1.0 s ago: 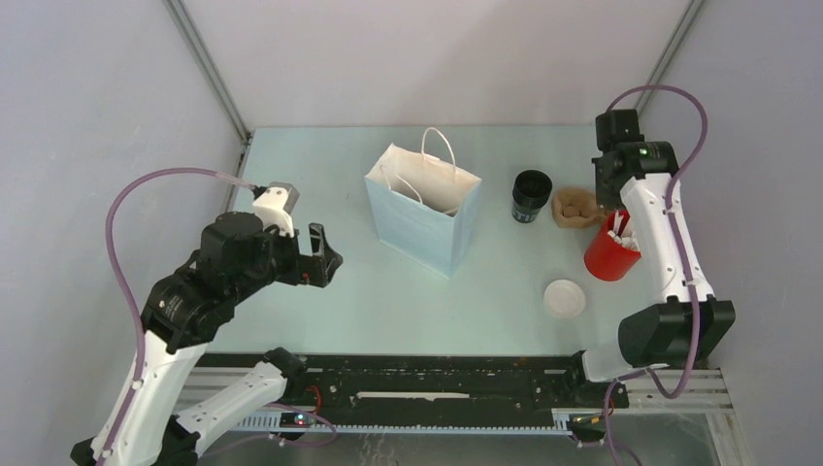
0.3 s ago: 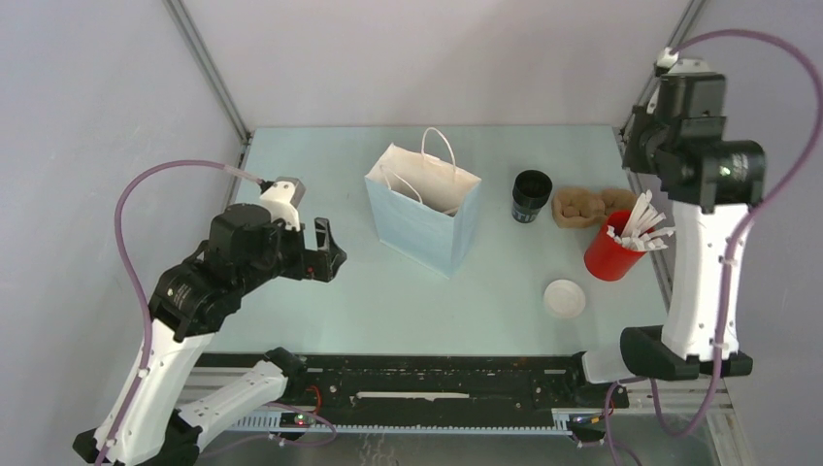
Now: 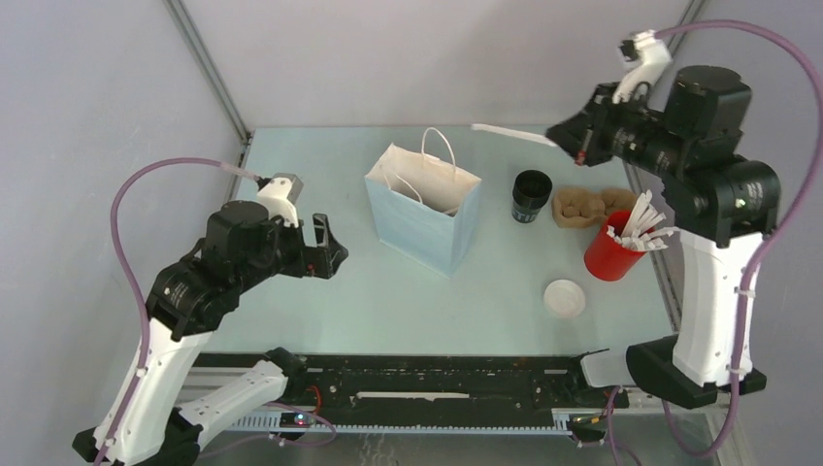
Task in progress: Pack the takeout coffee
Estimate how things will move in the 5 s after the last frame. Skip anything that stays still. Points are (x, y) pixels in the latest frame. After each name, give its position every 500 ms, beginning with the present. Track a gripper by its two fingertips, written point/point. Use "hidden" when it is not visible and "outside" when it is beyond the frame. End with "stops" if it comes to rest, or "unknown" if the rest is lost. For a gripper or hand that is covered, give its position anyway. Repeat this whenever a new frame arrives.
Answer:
white wrapped straw: (516, 134) (428, 175) (436, 192) (443, 205) (445, 209) (445, 209) (445, 209) (445, 203) (427, 197) hidden hidden
robot's right gripper: (545, 130)/(545, 130) (458, 159)/(458, 159) (447, 176)/(447, 176) (431, 195)/(432, 195) (446, 165)/(461, 162) (463, 201)/(480, 201) (460, 194)/(467, 194) (461, 190)/(461, 190) (438, 178)/(438, 178) (421, 190)/(421, 190) (412, 197)/(417, 195)

